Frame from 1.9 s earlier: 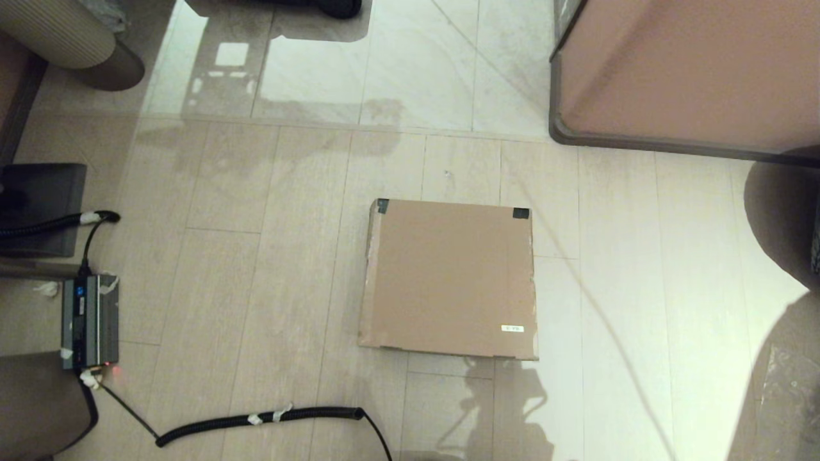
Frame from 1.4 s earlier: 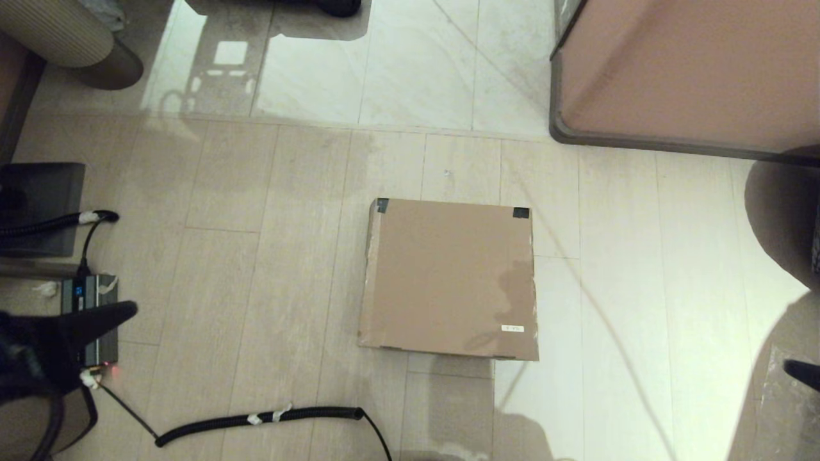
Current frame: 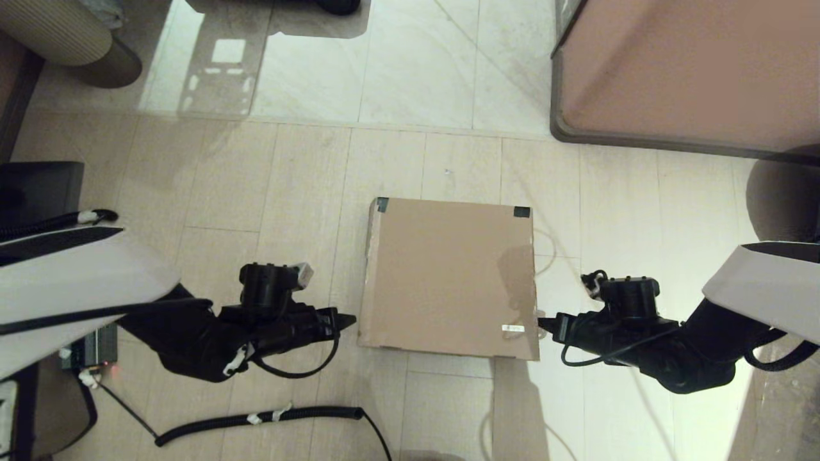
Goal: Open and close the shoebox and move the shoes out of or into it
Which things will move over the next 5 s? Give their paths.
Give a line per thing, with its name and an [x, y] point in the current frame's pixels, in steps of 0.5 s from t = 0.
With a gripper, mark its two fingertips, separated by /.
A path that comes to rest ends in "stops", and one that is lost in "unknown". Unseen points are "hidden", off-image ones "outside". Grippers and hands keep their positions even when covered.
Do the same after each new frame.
brown cardboard shoebox with hinged lid: [450, 278] [450, 278] [450, 278] [450, 278] [450, 276] [451, 272] [452, 269] [453, 267] [453, 264] [449, 257] [447, 252]
robot's left gripper: [317, 327]/[349, 324] [315, 325]/[354, 321] [308, 329]/[351, 324] [310, 330]/[354, 326] [316, 329]/[360, 324] [316, 320]/[362, 314] [310, 305]/[359, 299] [316, 296]/[363, 283] [325, 289]/[369, 266] [337, 283]/[368, 240] [352, 276]/[367, 220]
robot's right gripper: [534, 321]/[561, 328] [533, 321]/[568, 330] [532, 323]/[571, 333] [533, 329]/[574, 339] [525, 329]/[565, 339] [530, 315]/[569, 327] [536, 308]/[577, 321] [535, 301]/[572, 323] [534, 291]/[565, 318] [531, 283]/[558, 316] [531, 281]/[558, 314]

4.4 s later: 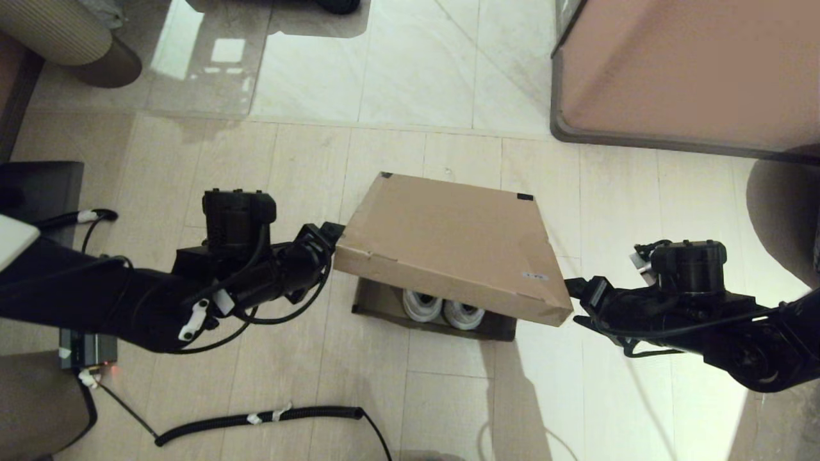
brown cardboard shoebox with hinged lid: [450, 259] [447, 253] [448, 250] [451, 247] [458, 217] [466, 182] [461, 182] [451, 207] stops
robot's left gripper: [335, 284]/[368, 244] [350, 279]/[369, 225] [356, 263]/[360, 202] [350, 257]/[350, 195] [344, 263]/[345, 199] [327, 290]/[349, 233] [311, 315]/[355, 278] [320, 303]/[369, 296] [320, 298]/[365, 298] [325, 289]/[368, 289] [326, 296]/[369, 296]
robot's right gripper: [530, 284]/[558, 316] [531, 281]/[558, 315] [531, 280]/[558, 313] [535, 267]/[560, 306] [542, 205]/[552, 257] [540, 177]/[553, 224] [549, 172]/[569, 213] [531, 255]/[569, 284] [512, 306]/[561, 312] [507, 312]/[555, 317] [502, 311]/[549, 315]

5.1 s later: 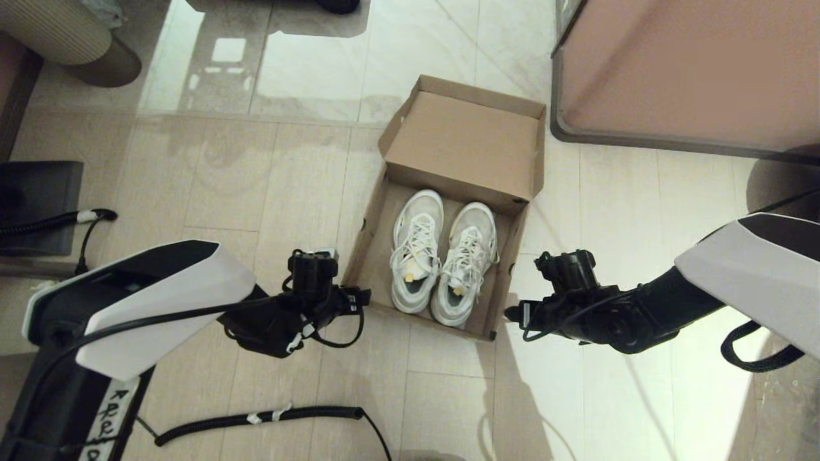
brown cardboard shoebox with hinged lid: [448, 206] [445, 213] [443, 214] [443, 214] [443, 214] [449, 221] [457, 232] stops
white sneaker: [416, 251] [414, 260] [414, 261] [414, 261] [414, 261] [423, 271] [431, 282] stops
white sneaker: [465, 264] [464, 266] [464, 268] [464, 268] [464, 268] [473, 275] [483, 286] stops
robot's left gripper: [326, 297]/[370, 298] [339, 323]/[384, 327] [339, 320]/[385, 325] [331, 314]/[377, 318] [336, 306]/[380, 309] [353, 325]/[398, 332] [353, 351]/[400, 359] [351, 334]/[396, 339] [360, 339]/[363, 339] [329, 339]/[331, 339] [314, 346]/[316, 346]
robot's right gripper: [503, 311]/[551, 315] [508, 308]/[557, 313] [504, 318]/[553, 322] [496, 320]/[544, 322] [497, 330]/[546, 330] [512, 343]/[561, 343] [527, 362]/[578, 363] [511, 338]/[555, 338] [498, 327]/[501, 327] [460, 327]/[482, 324] [445, 326]/[484, 321]

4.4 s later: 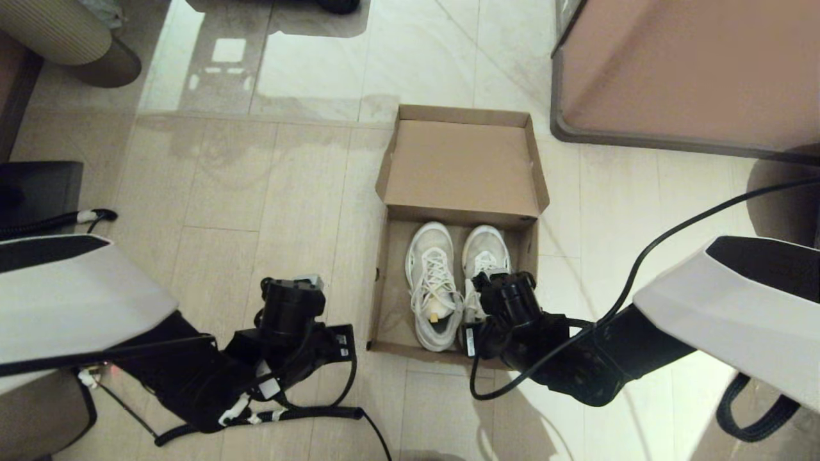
white sneaker: [433, 286] [433, 286] [433, 286] [434, 285] [440, 281] [447, 277] [452, 277] [504, 254] [598, 230] [615, 269] [597, 255]
white sneaker: [486, 289] [486, 289] [486, 289] [486, 289] [491, 284] [496, 279] [506, 277] [569, 258] [668, 245] [682, 283] [651, 262]
robot's left gripper: [335, 339]/[337, 339] [317, 346]/[318, 346] [304, 344]/[306, 343] [288, 357]/[290, 357] [255, 388]/[258, 387] [239, 389]/[241, 388] [230, 397]/[233, 396] [208, 400]/[210, 400] [191, 357]/[193, 357] [188, 335]/[190, 334] [184, 340]/[186, 339]
robot's right gripper: [465, 327]/[481, 324] [447, 327]/[485, 322] [440, 321]/[483, 318] [449, 316]/[480, 314] [459, 308]/[470, 308] [470, 287]/[482, 287] [479, 287]/[492, 286] [534, 268]/[548, 268] [637, 246]/[652, 249] [657, 283]/[671, 286] [629, 264]/[641, 265]

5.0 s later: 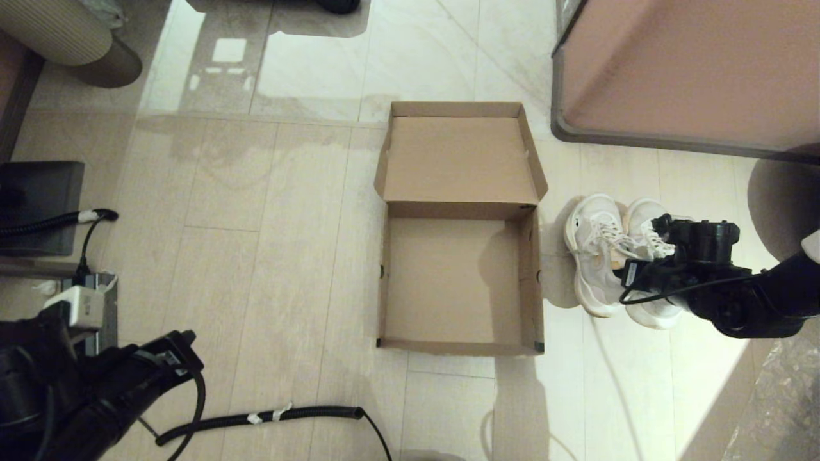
robot's left gripper: [184, 340]/[186, 339] [183, 339]/[186, 339] [191, 334]/[193, 334] [194, 341]/[196, 340] [208, 322]/[210, 322] [240, 312]/[242, 312] [248, 317]/[250, 316] [252, 324]/[253, 323] [250, 328]/[251, 327] [246, 329]/[248, 329] [243, 335]/[244, 335]
robot's right gripper: [629, 264]/[641, 265] [625, 265]/[635, 265] [614, 268]/[648, 268] [623, 263]/[671, 263] [637, 249]/[695, 254] [584, 253]/[642, 254] [550, 258]/[605, 260] [624, 263]/[645, 266] [658, 269]/[667, 271] [637, 264]/[674, 273] [617, 271]/[661, 281]

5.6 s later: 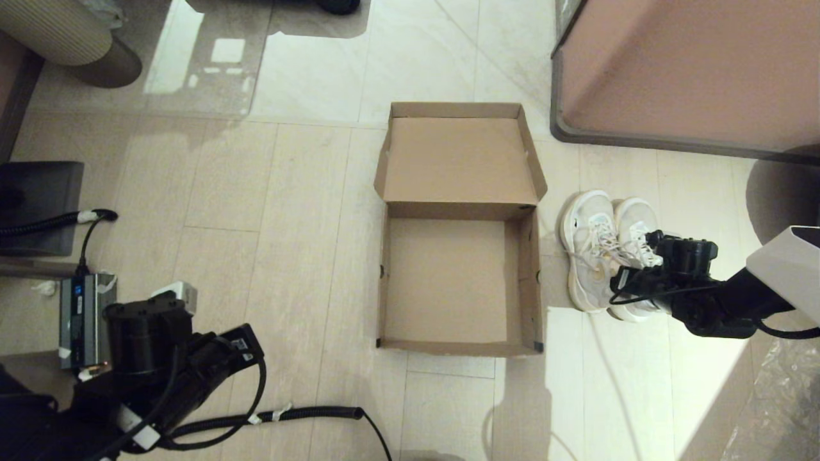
white sneaker: [591, 251] [599, 250] [619, 228] [597, 229] [527, 253] [479, 281] [445, 302] [438, 302] [432, 300] [432, 295] [436, 293]
white sneaker: [635, 259] [650, 260] [683, 239] [668, 240] [600, 263] [541, 288] [498, 306] [490, 304] [484, 302] stops
robot's left gripper: [242, 340]/[244, 339] [241, 337]/[244, 336] [240, 335]/[242, 334] [242, 329]/[244, 328] [238, 327]/[240, 327] [237, 322]/[239, 322] [233, 325]/[235, 324] [228, 338]/[230, 338] [226, 340]/[228, 339] [222, 343]/[224, 343] [218, 350]/[220, 349]
robot's right gripper: [622, 273]/[634, 276] [632, 266]/[641, 269] [669, 233]/[680, 236] [655, 231]/[668, 234] [574, 264]/[587, 266] [506, 293]/[518, 294] [469, 317]/[479, 318] [453, 320]/[463, 320] [459, 300]/[469, 300] [456, 298]/[466, 299] [462, 288]/[471, 288]

